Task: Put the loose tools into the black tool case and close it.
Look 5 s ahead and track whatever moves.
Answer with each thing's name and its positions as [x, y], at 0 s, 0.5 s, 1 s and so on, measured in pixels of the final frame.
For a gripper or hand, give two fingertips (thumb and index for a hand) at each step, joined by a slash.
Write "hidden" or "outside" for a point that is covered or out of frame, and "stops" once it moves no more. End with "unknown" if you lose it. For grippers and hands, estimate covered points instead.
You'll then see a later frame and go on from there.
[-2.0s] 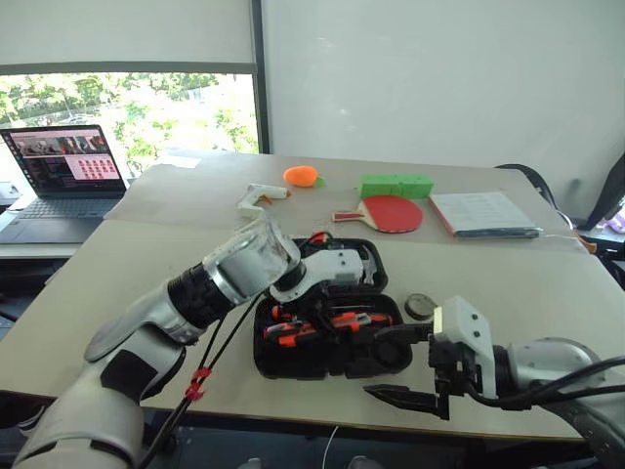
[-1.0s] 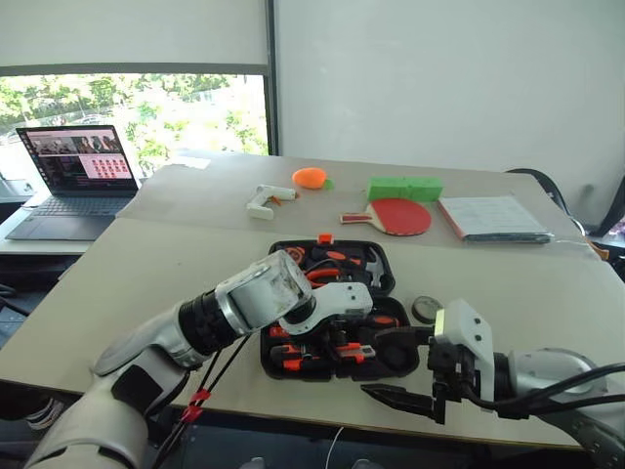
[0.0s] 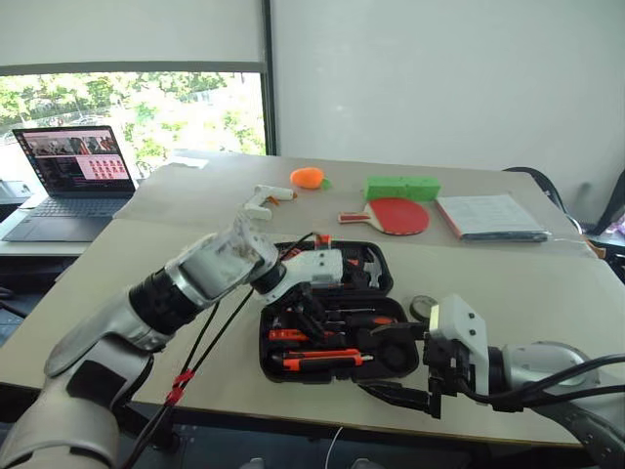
black tape roll: [424, 308] [427, 310] [427, 310] [431, 312] [423, 309] [428, 310] [437, 309] [429, 317] [412, 334] [395, 352] [394, 352]
left gripper: [323, 343]/[329, 330] [316, 361]/[318, 352] [318, 361]/[320, 352] [327, 364]/[330, 355] [334, 269]/[327, 250] [282, 291]/[283, 250] [272, 301]/[274, 254] [275, 303]/[276, 255] [276, 306]/[277, 259] [277, 310]/[279, 263] [261, 307]/[250, 273]
right gripper: [357, 384]/[369, 333] [356, 384]/[369, 333] [357, 385]/[370, 334] [361, 388]/[374, 338] [413, 337]/[432, 301] [427, 327]/[437, 298] [427, 324]/[433, 309] [420, 337]/[424, 318] [406, 360]/[404, 331] [393, 384]/[385, 344] [404, 314]/[416, 281]
human hand on the right: outside [8, 235]/[13, 228] [24, 233]/[40, 219] [39, 234]/[54, 221] [22, 238]/[36, 226] [29, 240]/[45, 227] stops

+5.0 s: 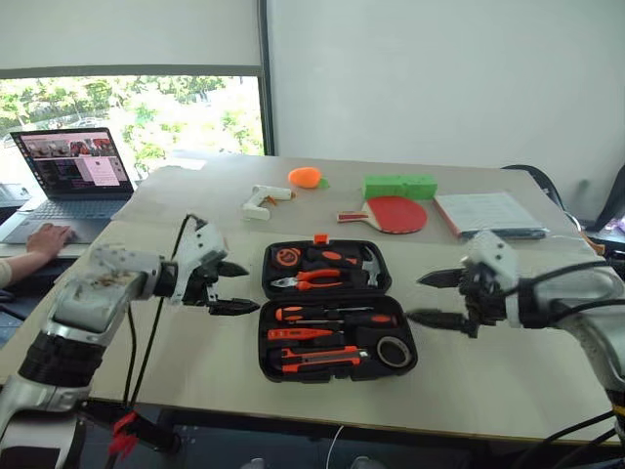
orange and black utility knife: [320, 359] [320, 359] [307, 368] [298, 383] [296, 386] [296, 386] [299, 382] [315, 357] [313, 350] [306, 348] hidden
black tape roll: [394, 352] [394, 352] [384, 370] [377, 389] [376, 393] [376, 393] [379, 389] [391, 359] [387, 359] [379, 359] hidden
black tool case: [335, 313] [335, 313] [326, 322] [319, 334] [317, 337] [317, 337] [321, 333] [335, 299] [337, 296] [332, 313] [329, 332]
left gripper: [261, 307]/[250, 273] [248, 315]/[247, 312] [248, 333]/[249, 328] [239, 346]/[240, 341] [236, 307]/[236, 303] [266, 297]/[266, 291] [264, 293]/[264, 287] [270, 271]/[270, 264] [272, 268]/[271, 260] [267, 280]/[258, 271] [195, 362]/[182, 321]
right gripper: [404, 314]/[416, 281] [410, 313]/[411, 310] [403, 340]/[403, 334] [399, 351]/[401, 345] [401, 321]/[410, 306] [384, 299]/[384, 293] [387, 300]/[387, 294] [400, 272]/[402, 266] [405, 281]/[408, 274] [402, 300]/[411, 295] [413, 420]/[423, 370]
human hand on the right: [28, 236]/[46, 224] [27, 236]/[47, 223] [26, 236]/[46, 224] [29, 237]/[48, 226] [29, 238]/[48, 225] [28, 235]/[49, 222] [32, 237]/[49, 223] [31, 232]/[47, 220] [31, 233]/[49, 221] [31, 235]/[50, 223] [49, 238]/[66, 228]
human hand on the left: outside outside [33, 220]/[42, 208] [12, 239]/[26, 229] [5, 249]/[20, 239] [9, 251]/[25, 237] [13, 250]/[30, 237] [10, 246]/[28, 234] [9, 247]/[27, 235] [8, 251]/[27, 238] [26, 253]/[44, 241]

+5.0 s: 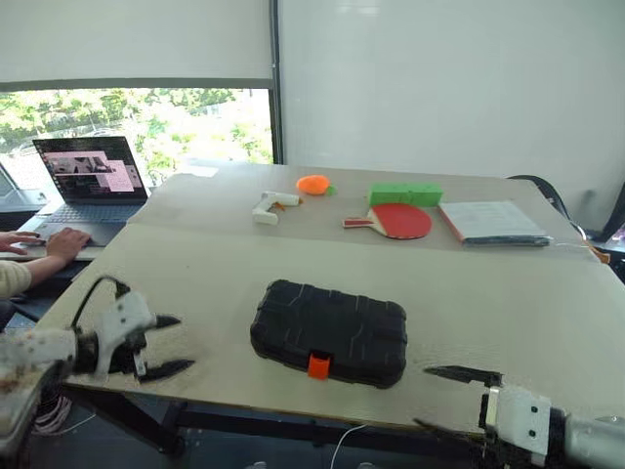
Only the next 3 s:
left gripper: [195, 362]/[182, 321] [271, 269]/[271, 265] [293, 286]/[294, 282] [314, 303]/[317, 300] [328, 324]/[330, 321] [330, 323]/[332, 320] [333, 322]/[335, 319]
right gripper: [413, 420]/[423, 370] [376, 402]/[378, 397] [373, 395]/[375, 390] [369, 389]/[371, 384] [353, 379]/[355, 375] [338, 371]/[340, 367] [323, 363]/[326, 359]
human hand on the right: [49, 238]/[66, 228] [39, 231]/[58, 218] [37, 233]/[55, 221] [35, 235]/[52, 224] [33, 237]/[51, 226] [34, 241]/[52, 230] [35, 244]/[53, 234]
human hand on the left: [26, 253]/[44, 241] [17, 244]/[36, 232] [12, 248]/[32, 235] [8, 251]/[29, 238] [5, 254]/[27, 241] [8, 258]/[29, 244] [10, 262]/[31, 247]

